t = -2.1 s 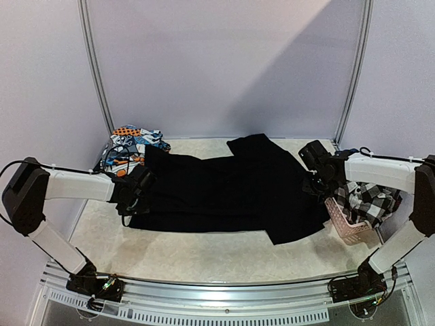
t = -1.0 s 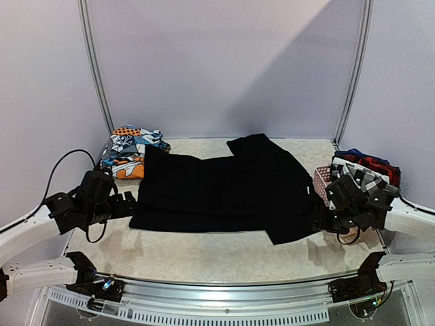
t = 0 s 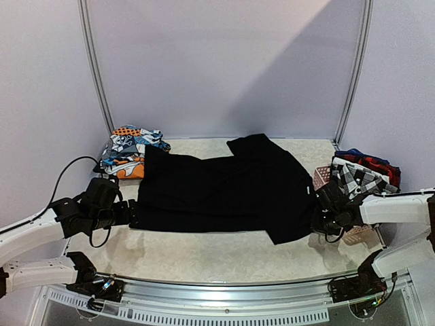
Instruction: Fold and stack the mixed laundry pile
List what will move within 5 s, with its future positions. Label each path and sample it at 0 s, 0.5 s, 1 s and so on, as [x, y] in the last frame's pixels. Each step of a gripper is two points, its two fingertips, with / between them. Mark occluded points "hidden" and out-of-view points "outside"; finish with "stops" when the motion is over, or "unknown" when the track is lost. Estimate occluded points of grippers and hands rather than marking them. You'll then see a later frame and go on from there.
robot's left gripper: [117, 213]/[139, 210] [117, 213]/[139, 210] [118, 214]/[140, 211] [120, 215]/[142, 213] [122, 217]/[143, 215] [122, 223]/[142, 219] [123, 220]/[141, 217] stops
robot's right gripper: [313, 224]/[319, 226] [315, 227]/[316, 227] [304, 189]/[305, 190] [296, 167]/[297, 167] [296, 171]/[298, 171] [286, 159]/[299, 166] [284, 191]/[295, 196] [279, 198]/[287, 202] [279, 201]/[286, 204] [282, 203]/[282, 203] [277, 189]/[277, 189]

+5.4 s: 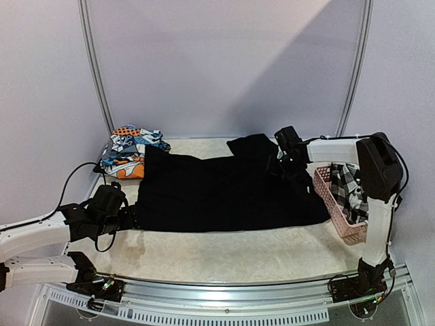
black T-shirt: [232, 190] [231, 189] [231, 189] [231, 189] [228, 189] [226, 190] [224, 190] [223, 192] [228, 203] [230, 210] [230, 210]
robot's left gripper: [121, 218]/[140, 215] [119, 221]/[138, 217] [118, 225]/[136, 222] [130, 227]/[139, 226] [125, 218]/[125, 218] [121, 221]/[121, 221] [120, 219]/[120, 219] [112, 213]/[112, 213] [116, 221]/[116, 221] [106, 227]/[122, 217] [109, 215]/[127, 208]
robot's right gripper: [269, 175]/[269, 175] [256, 172]/[265, 174] [279, 182]/[299, 185] [300, 212]/[319, 216] [313, 218]/[329, 225] [310, 218]/[322, 223] [315, 216]/[316, 217] [323, 214]/[324, 214] [336, 225]/[337, 226] [338, 220]/[350, 229] [312, 181]/[330, 188]

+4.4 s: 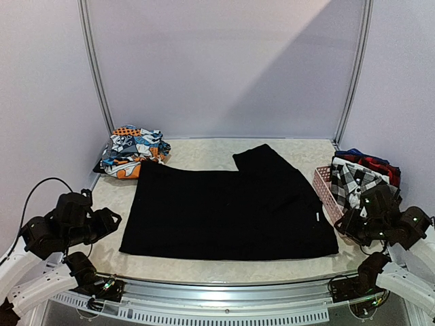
robot's left gripper: [108, 227]/[121, 218] [107, 220]/[125, 210] [112, 209]/[131, 205] [114, 208]/[134, 205] [119, 209]/[138, 207] [121, 209]/[139, 207] [122, 210]/[140, 207] [126, 210]/[143, 208] [129, 186]/[143, 183] [136, 172]/[147, 169] [144, 164]/[150, 163]
robot's right gripper: [335, 224]/[347, 232] [325, 196]/[340, 204] [274, 137]/[292, 141] [262, 139]/[278, 143] [269, 137]/[280, 144] [269, 140]/[278, 148] [268, 148]/[272, 151] [271, 151]/[271, 151] [270, 146]/[270, 146] stops

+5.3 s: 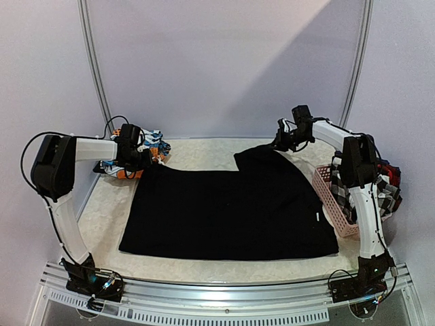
black T-shirt: [230, 210] [230, 210] [230, 211] [229, 215] [228, 219] [228, 220] stops
robot's left gripper: [148, 164]/[148, 164] [144, 163]/[144, 163] [142, 172]/[142, 172] [139, 176]/[139, 176] [138, 178]/[138, 178] [137, 179]/[137, 179] [137, 187]/[137, 187] [131, 191]/[136, 189] [118, 184]/[134, 177] [127, 190]/[143, 186] [137, 199]/[142, 198]
robot's right gripper: [270, 146]/[270, 147] [273, 148]/[274, 148] [283, 158]/[284, 158] [295, 163]/[295, 163] [302, 172]/[302, 172] [307, 179]/[307, 179] [310, 199]/[311, 199] [313, 209]/[313, 209] [312, 209]/[316, 210] [314, 207]/[320, 209] [305, 208]/[313, 210]

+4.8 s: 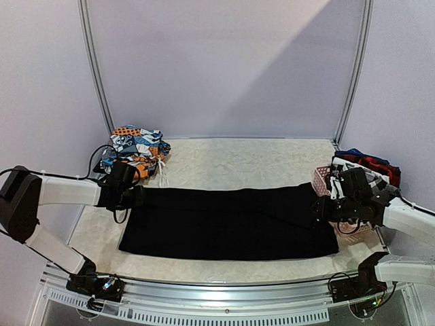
robot's left gripper: [131, 200]/[144, 198] [131, 202]/[135, 201] [122, 201]/[132, 197] [120, 200]/[130, 196] [118, 202]/[129, 197] stops
robot's right gripper: [310, 210]/[317, 211] [289, 196]/[300, 198] [263, 193]/[274, 194] [263, 199]/[265, 199] [261, 201]/[270, 200] [266, 199]/[278, 198] [267, 205]/[274, 205] [271, 203]/[282, 202] [282, 201]/[294, 200] [285, 205]/[286, 204] [285, 204]/[286, 204]

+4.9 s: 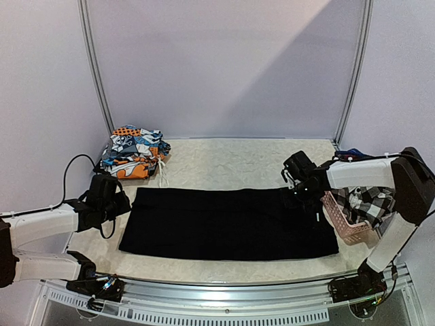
black T-shirt: [229, 223] [229, 223] [229, 223] [229, 223] [229, 223] [229, 223] [229, 223] [229, 222] [228, 221] [226, 216] [216, 210]
robot's left gripper: [118, 203]/[128, 200] [118, 203]/[128, 200] [118, 203]/[128, 200] [119, 203]/[129, 199] [119, 203]/[129, 200] [119, 203]/[129, 199] [121, 204]/[131, 200] [156, 189]/[167, 189] [152, 196]/[167, 198] [151, 201]/[164, 202] [144, 216]/[157, 216]
robot's right gripper: [285, 205]/[286, 205] [282, 219]/[283, 219] [272, 220]/[287, 216] [277, 209]/[292, 209] [273, 212]/[277, 213] [258, 217]/[260, 216] [242, 236]/[252, 231] [268, 219]/[285, 216] [274, 227]/[291, 225] [272, 216]/[288, 215] [259, 195]/[274, 193]

